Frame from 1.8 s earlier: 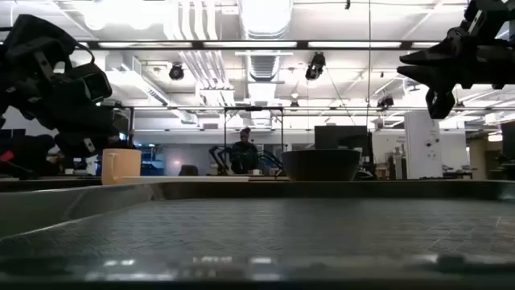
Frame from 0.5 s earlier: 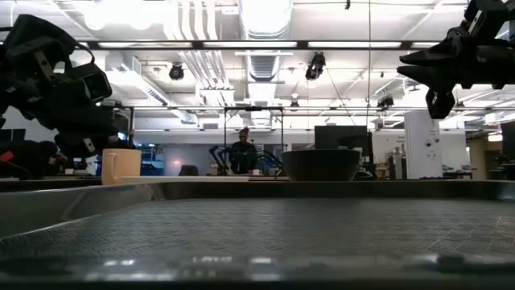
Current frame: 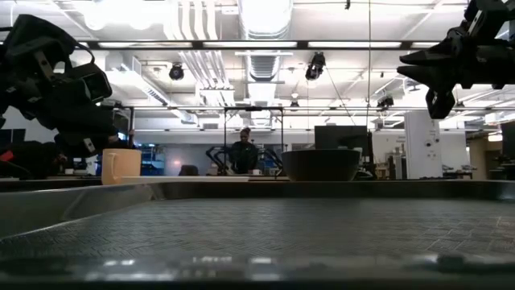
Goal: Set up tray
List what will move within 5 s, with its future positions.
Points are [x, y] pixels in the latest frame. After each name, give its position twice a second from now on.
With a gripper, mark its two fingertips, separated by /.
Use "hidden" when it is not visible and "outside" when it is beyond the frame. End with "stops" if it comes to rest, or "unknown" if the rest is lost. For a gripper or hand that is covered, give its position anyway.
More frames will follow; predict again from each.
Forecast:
robot's left gripper: [112, 132]/[110, 128] [112, 132]/[110, 128] [112, 132]/[110, 128] [112, 133]/[110, 128] [112, 133]/[110, 128] [112, 133]/[110, 128] [112, 133]/[110, 128] [112, 133]/[110, 128] [112, 133]/[110, 128] [138, 110]/[139, 104] [161, 51]/[162, 47]
robot's right gripper: [400, 62]/[398, 68] [398, 63]/[397, 70] [395, 68]/[394, 74] [398, 59]/[398, 65] [379, 54]/[379, 60] [348, 82]/[349, 88] [339, 80]/[341, 85] [331, 103]/[342, 112] [308, 94]/[319, 102] [304, 98]/[316, 105] [307, 101]/[317, 107]

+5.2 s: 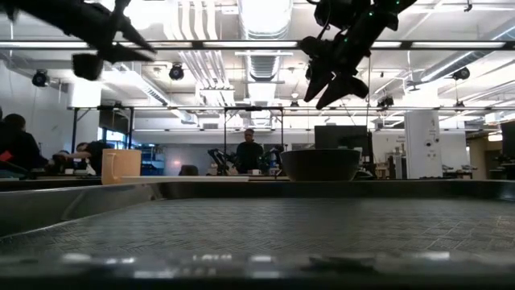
peach mug: [121, 167] [121, 167] [121, 167] [121, 167] [121, 167] [121, 167] [121, 161] [120, 154] [136, 138] [156, 119] [175, 110]
robot's left gripper: [156, 62]/[159, 57] [103, 92]/[121, 91] [94, 126]/[111, 126] [96, 133]/[113, 132] [126, 128]/[141, 127] [133, 150]/[146, 152] [130, 156]/[138, 159] [136, 152]/[136, 152] [170, 87]/[170, 87] [132, 96]/[132, 96] [163, 93]/[163, 93]
robot's right gripper: [308, 102]/[316, 108] [315, 106]/[322, 112] [309, 103]/[316, 109] [296, 95]/[304, 102] [296, 95]/[304, 102] [296, 95]/[304, 102] [296, 95]/[304, 102] [296, 94]/[303, 100] [297, 91]/[303, 96] [301, 95]/[307, 100] [310, 95]/[314, 99]

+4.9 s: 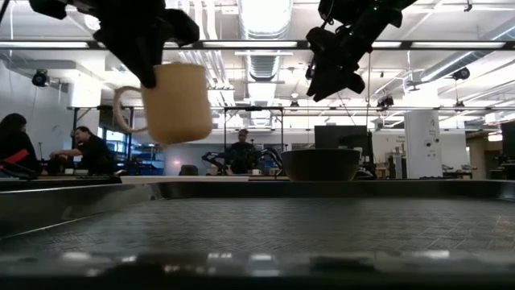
peach mug: [171, 104] [191, 133] [179, 148] [178, 151] [177, 154] stops
robot's left gripper: [162, 84]/[162, 84] [174, 113]/[174, 113] [168, 122]/[167, 121] [180, 118]/[166, 117] [174, 84]/[162, 77] [148, 95]/[145, 92] [144, 119]/[137, 121] [154, 158]/[145, 162] [168, 168]/[160, 171] [163, 191]/[155, 195] [170, 190]/[170, 191]
robot's right gripper: [310, 96]/[314, 100] [311, 96]/[315, 99] [312, 97]/[315, 100] [313, 97]/[315, 100] [314, 99]/[316, 102] [300, 100]/[303, 103] [298, 110]/[300, 112] stops

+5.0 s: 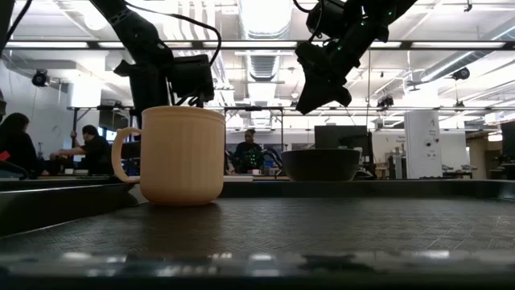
white plate: [190, 180] [202, 156] [235, 101] [273, 62] [312, 39] [339, 24] [346, 16] [346, 14] [355, 17] [369, 51] [383, 128]
robot's left gripper: [170, 190]/[170, 191] [192, 152]/[192, 152] [219, 82]/[219, 82] [243, 14]/[243, 14] [275, 0]/[275, 0] [276, 5]/[276, 5] outside outside outside outside outside
robot's right gripper: [299, 110]/[301, 112] [299, 110]/[301, 113] [312, 86]/[314, 88] [349, 53]/[352, 56] [395, 55]/[399, 63] [391, 43]/[403, 63] [394, 42]/[407, 62] [401, 54]/[407, 62] [395, 58]/[395, 58] [407, 54]/[407, 54] [450, 87]/[450, 87]

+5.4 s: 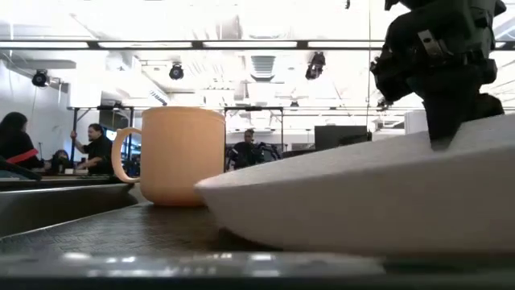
white plate: [394, 190] [388, 204] [380, 212] stops
dark green bowl: [320, 166] [320, 166] [320, 166] [320, 166] [320, 166] [324, 165] [323, 145] [328, 112] [363, 95] [405, 83] [436, 71]
robot's right gripper: [441, 149]/[441, 149] [440, 173]/[440, 173] [416, 117]/[426, 132] [364, 117]/[378, 123] [345, 156]/[358, 160] [349, 178]/[354, 178] [344, 152]/[344, 152] [347, 128]/[347, 128] [384, 100]/[384, 100] [417, 131]/[417, 131] [440, 135]/[440, 135]

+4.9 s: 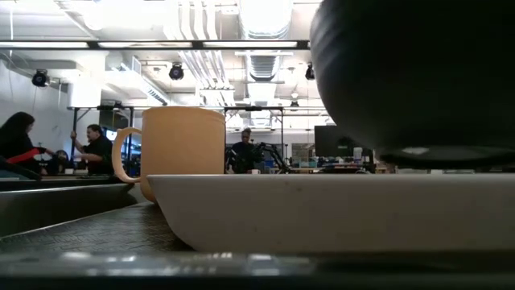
dark green bowl: [439, 72] [412, 71] [394, 94] [389, 126] stops
robot's right gripper: [444, 138]/[444, 138] [420, 136]/[420, 136] [397, 134]/[403, 144] [391, 111]/[402, 130] [367, 100]/[380, 113] [350, 134]/[363, 139] [370, 174]/[382, 174] [391, 165]/[402, 166] [480, 139]/[487, 141] outside outside

